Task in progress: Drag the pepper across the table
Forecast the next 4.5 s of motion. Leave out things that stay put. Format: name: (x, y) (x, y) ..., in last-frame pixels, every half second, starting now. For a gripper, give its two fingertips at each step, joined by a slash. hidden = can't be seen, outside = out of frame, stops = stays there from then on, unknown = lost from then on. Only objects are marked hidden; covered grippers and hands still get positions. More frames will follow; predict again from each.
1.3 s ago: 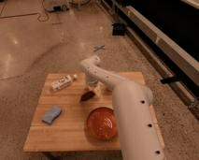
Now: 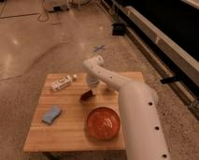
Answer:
dark red pepper: (87, 96) (89, 96) (89, 96) (89, 95) (89, 95) (91, 95) (93, 95) (93, 95) stops
robot's right gripper: (92, 94)/(88, 90) (93, 95)/(88, 90) (93, 94)/(89, 90) (96, 94)/(92, 89) (94, 94)/(90, 89) (98, 94)/(94, 89) (99, 94)/(95, 89) (99, 94)/(95, 90) (101, 97)/(95, 89) (102, 96)/(96, 89)

